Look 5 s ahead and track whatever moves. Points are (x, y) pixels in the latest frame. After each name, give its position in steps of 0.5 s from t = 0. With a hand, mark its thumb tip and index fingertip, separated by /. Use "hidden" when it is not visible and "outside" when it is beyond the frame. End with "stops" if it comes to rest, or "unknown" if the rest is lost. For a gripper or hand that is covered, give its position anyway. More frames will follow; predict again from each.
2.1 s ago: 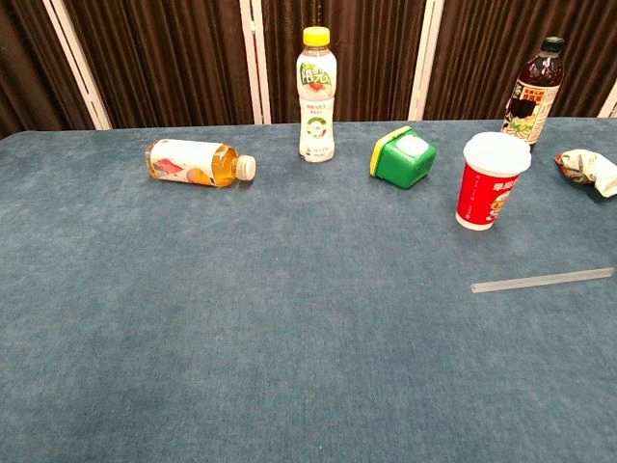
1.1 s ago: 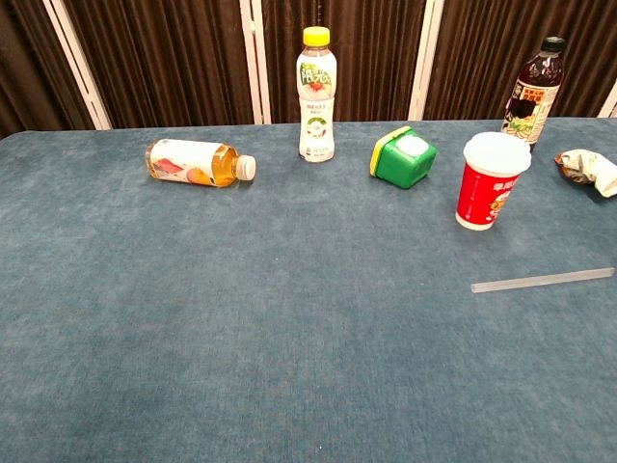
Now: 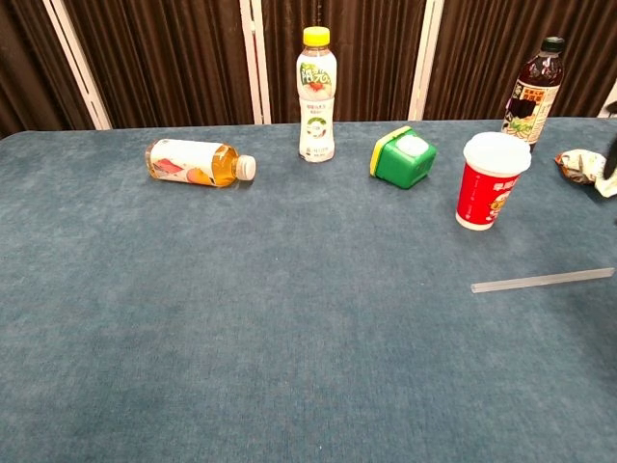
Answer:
clear plastic straw: (543, 281) (543, 281) (543, 281) (543, 281) (543, 281) (543, 281) (543, 278) (543, 274) (560, 194) (572, 42) (557, 6)
right robot hand: (615, 222)/(606, 176) (555, 246)/(549, 213) (534, 267)/(533, 240) (529, 280)/(530, 257) (525, 286)/(526, 267) (526, 288)/(525, 274) (528, 285)/(525, 273) (528, 278)/(525, 268) (551, 194)/(549, 184) (577, 12)/(578, 8) (577, 0)/(577, 0)

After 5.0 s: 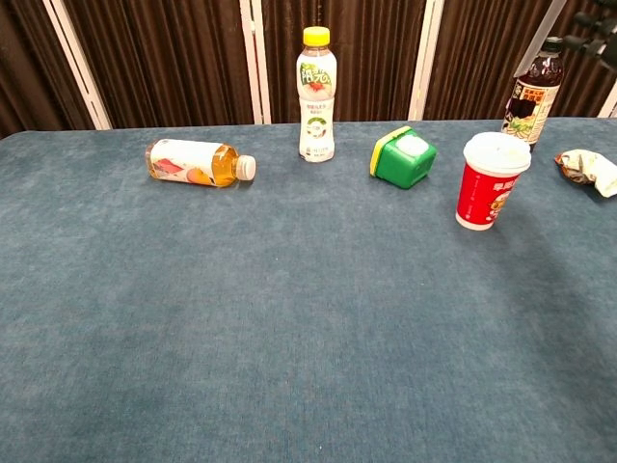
clear plastic straw: (557, 6) (540, 53) (538, 69) (537, 73) (540, 69) (546, 67) (557, 73) (556, 78) (539, 102) (512, 161) (510, 163)
right robot hand: (577, 0)/(577, 0) (554, 20)/(560, 15) (549, 43)/(556, 37) (544, 55)/(552, 50) (546, 55)/(553, 50) (551, 50)/(558, 46) (566, 56)/(573, 52) (558, 70)/(566, 66) (548, 77)/(557, 77) (562, 63)/(570, 62) outside

